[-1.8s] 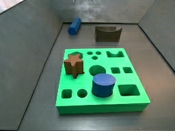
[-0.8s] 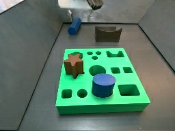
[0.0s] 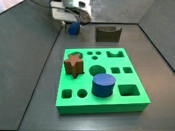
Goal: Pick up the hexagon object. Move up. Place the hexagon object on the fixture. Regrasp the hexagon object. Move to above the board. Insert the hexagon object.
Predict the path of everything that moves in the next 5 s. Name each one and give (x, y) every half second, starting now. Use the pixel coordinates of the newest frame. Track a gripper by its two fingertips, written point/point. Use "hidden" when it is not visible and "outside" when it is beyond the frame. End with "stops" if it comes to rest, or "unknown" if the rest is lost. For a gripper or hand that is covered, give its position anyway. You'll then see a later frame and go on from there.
blue hexagonal peg: (75, 26) (74, 26) (74, 26) (73, 25) (73, 20) (73, 12) (72, 5) hidden hidden hidden hidden
gripper: (81, 32)/(67, 31) (76, 32)/(70, 31) (76, 32)/(70, 31) (76, 31)/(70, 31) (76, 25)/(70, 25) (76, 19)/(69, 19) (76, 11)/(69, 11) (75, 1)/(68, 1) outside outside outside

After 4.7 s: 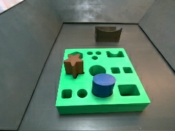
blue hexagonal peg: hidden hidden (103, 1) (108, 4) (109, 6) (109, 9) (109, 18) (109, 24) (109, 27) stops
gripper: outside outside (108, 5)/(99, 5) (115, 6)/(106, 6) (117, 6)/(108, 5) (117, 6)/(108, 5) (115, 19)/(106, 19) (114, 29)/(106, 29) (120, 28)/(102, 28) (123, 15)/(103, 14) (129, 2)/(107, 1)

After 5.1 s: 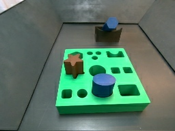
blue hexagonal peg: (109, 27) (109, 27) (109, 27) (109, 27) (109, 27) (109, 27) (109, 27) (109, 27) (109, 27) (109, 27) (114, 17)
gripper: outside outside outside outside outside outside outside (124, 3)/(104, 2) (121, 18)/(103, 18) (116, 28)/(106, 28) (122, 18)/(113, 18)

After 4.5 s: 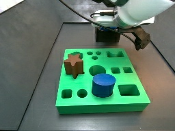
blue hexagonal peg: (109, 27) (114, 17) (119, 6) (119, 0) (114, 0) (105, 0) (89, 1) (83, 4) (80, 12) (78, 24) (77, 34)
gripper: (116, 28)/(106, 28) (122, 18)/(113, 18) (129, 3)/(120, 3) outside outside outside outside outside outside (77, 24)/(65, 20) (83, 29)/(72, 26)

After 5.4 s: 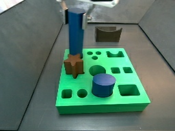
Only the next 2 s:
blue hexagonal peg: (76, 33) (76, 34) (75, 36) (74, 36) (77, 39)
green shape-sorting board: (100, 79) (101, 79) (101, 80) (101, 80) (104, 81)
gripper: (82, 28)/(70, 25) (82, 30)/(70, 27) (81, 32)/(69, 30) (79, 33)/(68, 29) (81, 36)/(71, 33)

